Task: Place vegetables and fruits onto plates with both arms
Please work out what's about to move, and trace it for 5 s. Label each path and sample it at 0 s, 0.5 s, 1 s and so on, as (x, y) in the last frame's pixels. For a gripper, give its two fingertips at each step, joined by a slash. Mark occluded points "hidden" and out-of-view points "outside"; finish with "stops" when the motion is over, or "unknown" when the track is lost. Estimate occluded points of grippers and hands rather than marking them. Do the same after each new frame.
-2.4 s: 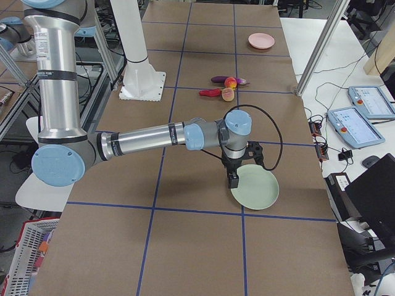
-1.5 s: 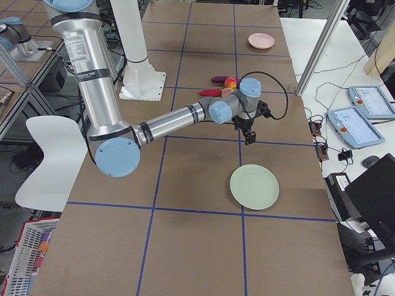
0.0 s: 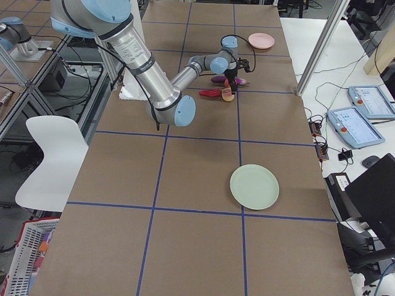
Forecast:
yellow-pink peach: (228, 94) (227, 95) (227, 95) (237, 108) (248, 122) (256, 139) (254, 170) (252, 198) (253, 196) (248, 195) (244, 194)
robot's left gripper: outside/(213, 1) outside/(213, 1) outside/(213, 0) outside/(213, 0) outside/(214, 0) outside/(214, 0) outside/(214, 0) outside/(214, 0) outside/(217, 0) outside outside/(228, 4)
robot's right gripper: (230, 86)/(233, 95) (227, 90)/(231, 99) (227, 90)/(231, 99) (236, 88)/(239, 96) (251, 103)/(256, 112) (252, 148)/(261, 160) (245, 177)/(255, 190) (249, 171)/(258, 188) (253, 146)/(261, 163) (248, 121)/(255, 136) (241, 91)/(245, 104)

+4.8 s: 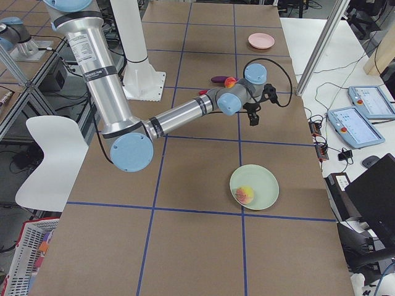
red pomegranate: (230, 83) (230, 83) (230, 83) (231, 83) (233, 83) (238, 86) (257, 105) (260, 139) (263, 171) (259, 177) (257, 181)
robot's left gripper: outside/(226, 1) (235, 3)/(231, 7) stops
robot's right gripper: (243, 100)/(249, 114) (238, 79)/(242, 91) (236, 71)/(239, 80) (232, 75)/(235, 84) (230, 80)/(233, 87) (238, 79)/(241, 86) (257, 99)/(263, 108) (265, 137)/(274, 147) (260, 166)/(269, 177) (261, 172)/(270, 189) (252, 173)/(256, 193)

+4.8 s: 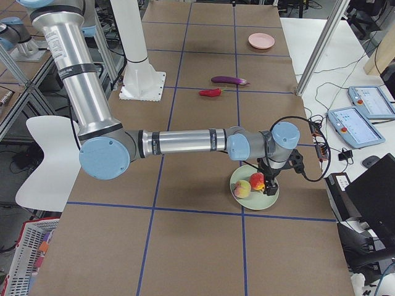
purple eggplant: (229, 80) (229, 80) (229, 80) (229, 80) (229, 80) (230, 80) (231, 80) (232, 80) (241, 69) (252, 56) (263, 42)
robot's left gripper: (236, 4)/(234, 8) (235, 9)/(232, 12) (231, 31)/(229, 34) (220, 58)/(220, 63) (216, 71)/(217, 79) (216, 74)/(217, 80) (217, 75)/(217, 82) (219, 78)/(219, 82) (229, 70)/(229, 73) (246, 49)/(245, 52) (256, 36)/(255, 39)
robot's right gripper: (259, 173)/(265, 193) (236, 175)/(238, 196) (227, 179)/(229, 200) (227, 178)/(229, 200) stops

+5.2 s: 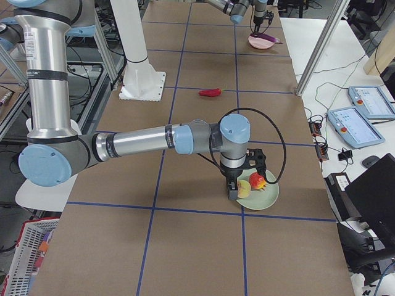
red chili pepper: (211, 92) (211, 92) (211, 92) (211, 92) (211, 92) (211, 92) (213, 90) (233, 70) (250, 53) (254, 49) (258, 45)
robot's left gripper: (256, 36)/(255, 39) (259, 32)/(257, 39) (249, 45)/(249, 52) (220, 71)/(222, 78) (209, 84)/(212, 93) (210, 88)/(213, 96) (211, 91)/(212, 95) (228, 79)/(229, 82) (252, 52)/(251, 55) (263, 38)/(262, 41) (264, 33)/(261, 41)

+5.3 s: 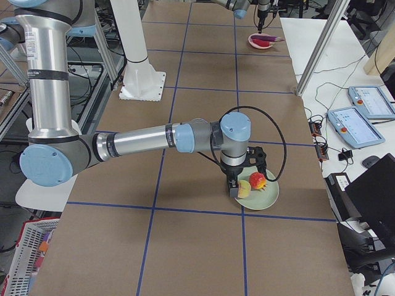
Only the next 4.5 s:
robot's left gripper: (262, 26)/(259, 34) (252, 7)/(251, 13) outside/(234, 2) outside outside stops

